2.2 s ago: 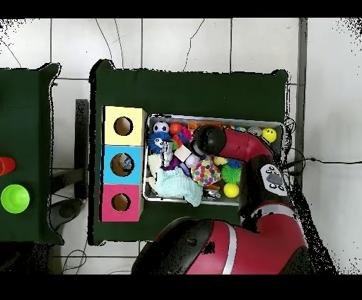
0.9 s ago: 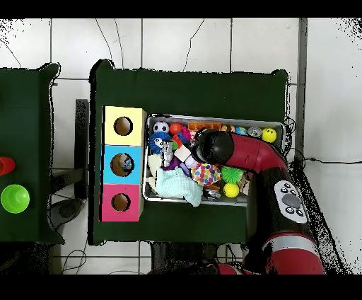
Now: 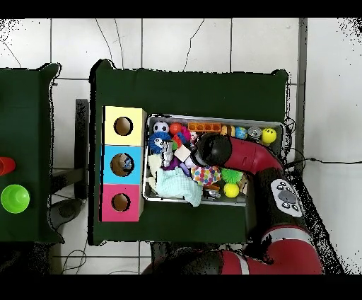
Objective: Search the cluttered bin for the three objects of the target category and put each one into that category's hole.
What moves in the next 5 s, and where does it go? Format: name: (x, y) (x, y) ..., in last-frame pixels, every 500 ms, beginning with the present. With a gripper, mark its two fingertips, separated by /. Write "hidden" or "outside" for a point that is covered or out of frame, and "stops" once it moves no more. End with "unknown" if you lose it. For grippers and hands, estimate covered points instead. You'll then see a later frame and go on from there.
gripper: (204, 144)/(212, 151) (209, 147)/(216, 154) (214, 156)/(221, 164) (215, 157)/(222, 164) (213, 156)/(221, 164) (212, 156)/(219, 163) (207, 155)/(215, 162) (204, 157)/(212, 164) stops

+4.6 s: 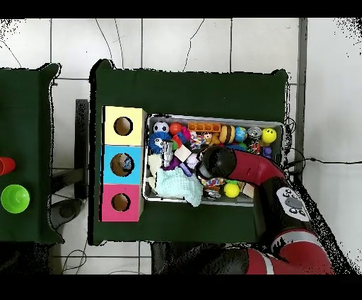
gripper: (206, 158)/(213, 165) (205, 159)/(213, 166) (204, 159)/(211, 165) (204, 157)/(212, 164) (205, 156)/(213, 162) (205, 156)/(212, 162) (205, 155)/(212, 162) (208, 158)/(208, 158) (209, 158)/(209, 158) (213, 156)/(213, 156) (223, 153)/(223, 153)

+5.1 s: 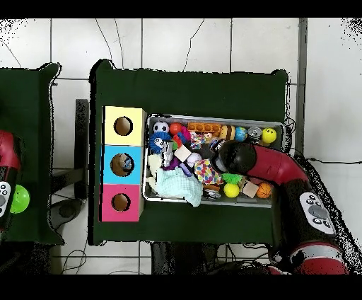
crushed clear plastic bottle: (216, 147) (216, 147) (216, 147) (215, 148) (207, 152) (207, 152) (207, 152) (207, 152) hidden hidden (209, 152)
gripper: (225, 153)/(225, 153) (228, 152)/(228, 152) (228, 153)/(228, 153) (229, 148)/(236, 156) (235, 149)/(242, 157) (236, 150)/(244, 158) (234, 149)/(241, 158) (221, 148)/(228, 156) (206, 151)/(214, 158) (206, 150)/(213, 157) (213, 150)/(221, 158)

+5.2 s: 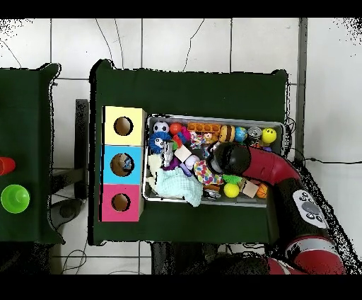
gripper: (217, 150)/(224, 157) (219, 146)/(226, 153) (217, 145)/(224, 152) (212, 145)/(219, 152) (208, 145)/(216, 152) (209, 143)/(217, 150) (207, 146)/(214, 153) (205, 148)/(213, 155) (206, 147)/(213, 154) (215, 139)/(223, 147) (222, 135)/(230, 142)

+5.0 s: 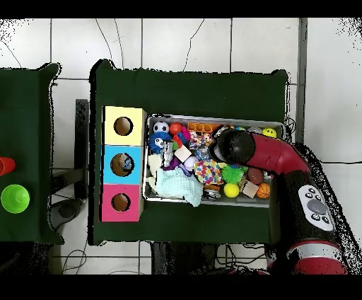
gripper: (222, 135)/(230, 142) (220, 137)/(228, 144) (219, 138)/(226, 146) (208, 141)/(216, 148) (195, 145)/(204, 152) (194, 147)/(202, 153) (196, 148)/(204, 155) (205, 152)/(213, 159) (207, 153)/(214, 160) (208, 155)/(209, 155) (206, 154)/(206, 154)

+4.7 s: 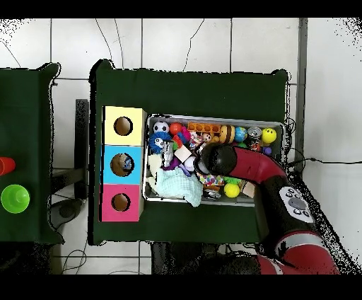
gripper: (207, 154)/(207, 154) (206, 154)/(206, 154) (202, 150)/(210, 157) (202, 150)/(210, 156) (205, 149)/(213, 156) (210, 153)/(217, 160) (211, 151)/(218, 158) (211, 152)/(218, 158) stops

